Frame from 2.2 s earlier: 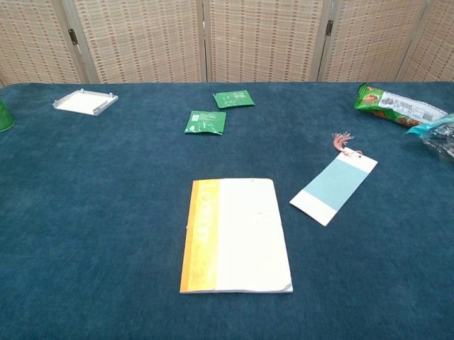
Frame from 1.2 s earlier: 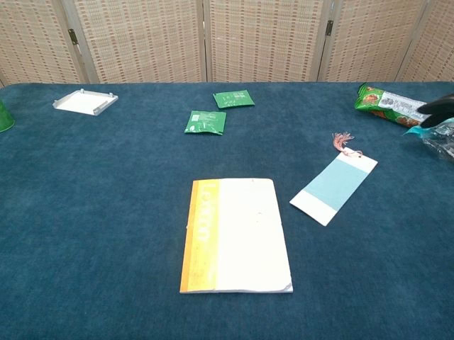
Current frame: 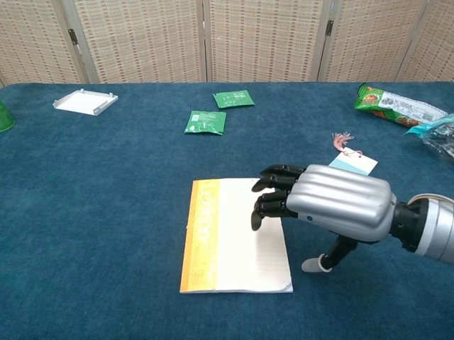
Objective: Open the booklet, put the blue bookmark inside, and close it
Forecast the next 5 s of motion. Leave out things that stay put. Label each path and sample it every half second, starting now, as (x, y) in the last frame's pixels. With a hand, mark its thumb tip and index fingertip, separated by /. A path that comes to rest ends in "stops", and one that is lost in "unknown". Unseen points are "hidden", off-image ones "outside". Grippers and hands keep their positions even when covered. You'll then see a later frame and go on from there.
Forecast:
white and yellow booklet: (235, 233) (235, 233) (230, 230) (221, 225) (212, 219) (210, 216) (228, 215) (246, 216) (240, 217) (226, 219) (214, 223)
right robot hand: (304, 266)/(255, 228) (295, 269)/(248, 234) (285, 266)/(246, 240) (271, 254)/(244, 239) (254, 243)/(240, 234) (246, 229)/(240, 225) (268, 216)/(265, 212) (274, 202)/(270, 198) (219, 203)/(214, 200) (180, 227)/(136, 200) (174, 248)/(72, 191)

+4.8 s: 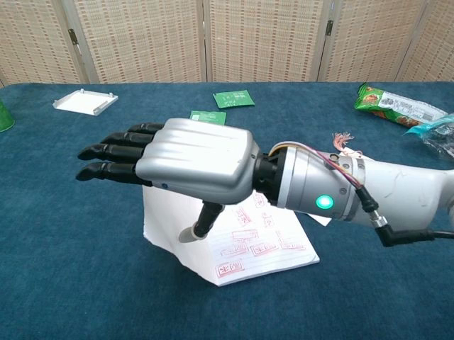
white and yellow booklet: (219, 220) (206, 227) (205, 234) (204, 230) stops
blue bookmark with pink tassel: (336, 184) (336, 184) (336, 184) (336, 184) (336, 184) (336, 184) (336, 184) (336, 184) (336, 184) (333, 178) (303, 166)
right robot hand: (181, 239)/(78, 177) (165, 263)/(64, 212) (176, 282)/(90, 239) (241, 223)/(166, 171) (331, 186)/(274, 142) (365, 195)/(310, 164) (360, 199)/(312, 178) (357, 199)/(311, 179) (355, 197)/(312, 179) (349, 192)/(309, 175) (319, 176)/(276, 164)

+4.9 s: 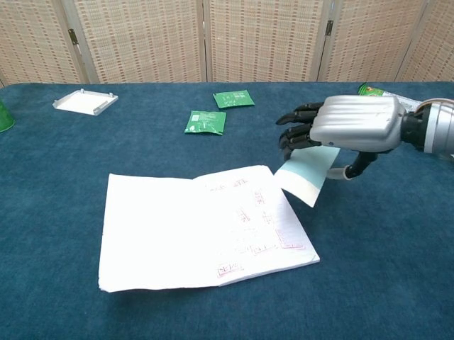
blue bookmark with pink tassel: (314, 160) (260, 188) (238, 213) (231, 223) (230, 223) (221, 226) stops
right robot hand: (328, 174)/(287, 159) (283, 187)/(234, 186) (261, 208)/(210, 215) (252, 216)/(202, 227) (249, 215)/(201, 228) (244, 213)/(187, 226) (236, 209)/(172, 220) (232, 206)/(180, 216) (242, 225)/(214, 247) (234, 248)/(209, 268) (226, 259)/(203, 279)

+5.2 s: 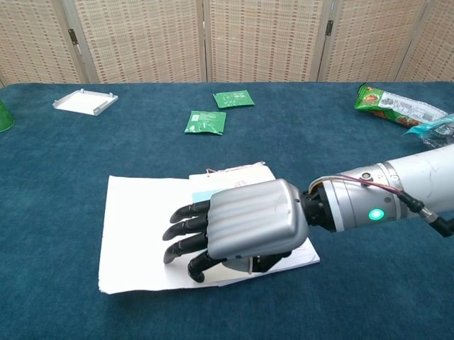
white and yellow booklet: (204, 229) (204, 229) (204, 229) (204, 229) (204, 229) (204, 229) (204, 229) (205, 227) (220, 221) (243, 216) (249, 217)
blue bookmark with pink tassel: (219, 227) (223, 223) (225, 222) stops
left robot hand: outside outside outside outside outside outside (51, 218)/(87, 144) (102, 225)/(137, 145) (147, 197)/(171, 113) (197, 163)/(207, 79) (231, 179)/(242, 96)
right robot hand: (223, 261)/(201, 280) (232, 263)/(211, 282) (235, 263)/(214, 283) (236, 226)/(210, 245) (323, 186)/(276, 159) (402, 173)/(338, 108) (426, 162)/(367, 90) (440, 149)/(384, 75) (453, 136)/(402, 62) (453, 127)/(411, 52) (453, 126)/(416, 51)

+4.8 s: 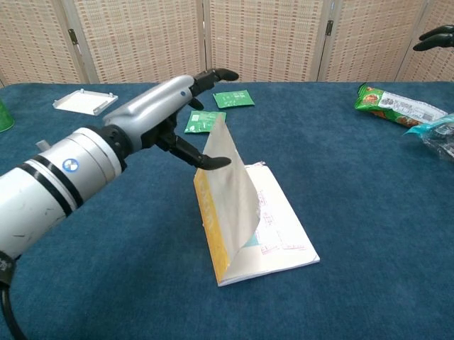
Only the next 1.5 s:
left robot hand: (229, 161)/(237, 76) (233, 206)/(249, 126) (148, 176)/(162, 101) (26, 168)/(34, 89)
right robot hand: (453, 123)/(414, 48) (453, 130)/(418, 56) (453, 143)/(426, 68) outside

